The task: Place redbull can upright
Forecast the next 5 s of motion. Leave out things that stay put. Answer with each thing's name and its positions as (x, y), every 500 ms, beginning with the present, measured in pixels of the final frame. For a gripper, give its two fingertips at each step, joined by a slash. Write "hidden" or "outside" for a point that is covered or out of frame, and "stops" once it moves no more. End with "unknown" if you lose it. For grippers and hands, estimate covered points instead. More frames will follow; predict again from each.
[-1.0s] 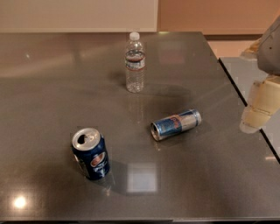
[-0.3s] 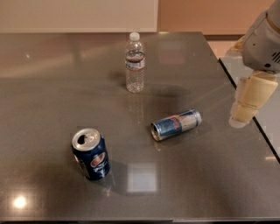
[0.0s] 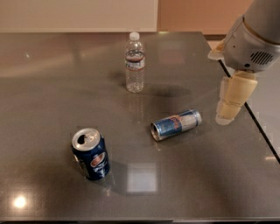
blue and silver Red Bull can: (176, 125) (176, 125) (176, 125) (176, 125) (176, 125) (177, 123) (179, 119) (182, 100) (180, 87) (175, 88) (171, 93)
robot gripper: (223, 122)/(211, 56) (204, 126)/(188, 65) (189, 138)/(169, 79) (182, 147)/(158, 88) (174, 149)/(152, 102) (168, 140)/(156, 115) (168, 132)/(158, 112) (171, 109)/(163, 89) (170, 93)/(166, 70) (167, 90)/(167, 69) (165, 93)/(168, 72)

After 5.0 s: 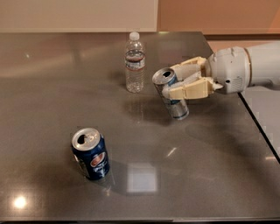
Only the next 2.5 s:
blue and silver Red Bull can: (171, 93) (174, 96) (181, 100) (182, 101) stops
robot gripper: (165, 93)/(168, 72) (171, 95)/(175, 75) (178, 98)/(183, 79) (180, 99)/(186, 80) stops

